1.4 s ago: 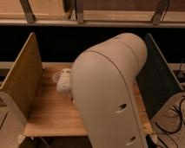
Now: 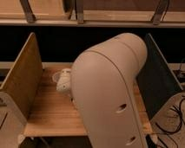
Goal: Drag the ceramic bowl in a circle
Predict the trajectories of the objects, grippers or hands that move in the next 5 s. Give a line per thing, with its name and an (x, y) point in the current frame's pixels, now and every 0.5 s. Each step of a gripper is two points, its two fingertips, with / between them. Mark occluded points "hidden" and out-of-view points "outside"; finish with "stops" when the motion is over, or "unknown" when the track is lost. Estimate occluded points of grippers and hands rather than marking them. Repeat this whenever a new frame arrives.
robot's right gripper: (80, 108)/(84, 90) (80, 108)/(84, 90) (77, 103)/(81, 85) (76, 89)/(79, 71) (80, 90)/(84, 72) (81, 93)/(87, 77) (87, 94)/(92, 78) (87, 97)/(91, 82) (87, 98)/(91, 83) (89, 98)/(91, 82) (88, 97)/(88, 81)

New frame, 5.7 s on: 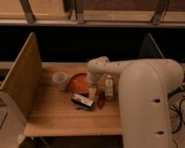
orange ceramic bowl: (82, 84) (82, 84) (82, 84) (81, 81) (94, 81) (100, 80) (90, 78) (89, 79) (92, 81) (93, 81) (85, 82)
small white bottle: (109, 88) (109, 88) (109, 88) (109, 88) (110, 88) (113, 88) hidden hidden hidden hidden hidden
robot's right gripper: (90, 98)/(85, 83) (92, 96)/(87, 82) (90, 95)/(86, 85) (87, 91)/(86, 88) (95, 91)/(95, 90) (99, 89)/(99, 88) (89, 88)/(88, 87) (83, 93)/(83, 92) (91, 96)/(91, 95) (93, 91)/(93, 90) (84, 91)/(84, 90)

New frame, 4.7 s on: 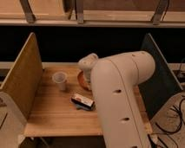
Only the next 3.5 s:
orange ceramic bowl: (90, 80) (81, 83) (87, 88) (95, 82) (88, 80) (88, 82) (88, 84) (87, 85)
robot's right gripper: (90, 90)/(90, 89) (82, 93)/(82, 92) (88, 98)/(88, 97) (95, 93)/(95, 92) (88, 91)/(87, 90) (85, 95)/(84, 91) (88, 100)/(87, 89) (87, 98)/(86, 86)

